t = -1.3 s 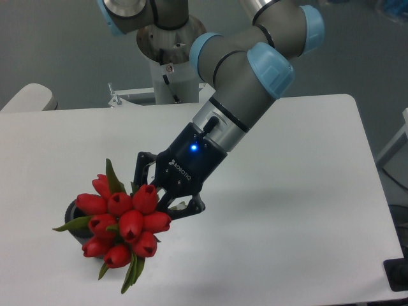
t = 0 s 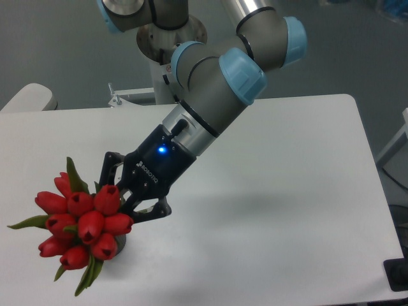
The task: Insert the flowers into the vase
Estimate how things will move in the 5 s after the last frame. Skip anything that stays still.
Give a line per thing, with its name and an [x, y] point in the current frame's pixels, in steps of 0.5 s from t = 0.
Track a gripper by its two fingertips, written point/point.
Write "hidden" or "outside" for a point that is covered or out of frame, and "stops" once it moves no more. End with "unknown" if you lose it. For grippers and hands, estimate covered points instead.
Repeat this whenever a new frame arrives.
red tulip bouquet: [84, 224] [64, 205] [43, 186] [22, 167] [28, 165] [33, 170] [39, 182] [50, 193] [57, 201] [63, 209] [66, 212]
gripper: [104, 231]/[95, 221] [76, 216]/[67, 203] [29, 194]/[24, 179] [20, 193]/[15, 179] [25, 187]/[21, 174] [32, 191]/[29, 179] [48, 203]/[44, 192] [58, 212]/[55, 200] [80, 218]/[74, 203] [98, 229]/[82, 191] [110, 228]/[93, 190]

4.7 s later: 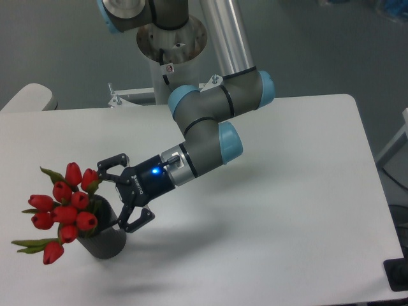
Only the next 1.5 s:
gripper: [101, 229]/[85, 190] [124, 226]/[105, 190] [204, 206]/[179, 180] [290, 172]/[259, 155]

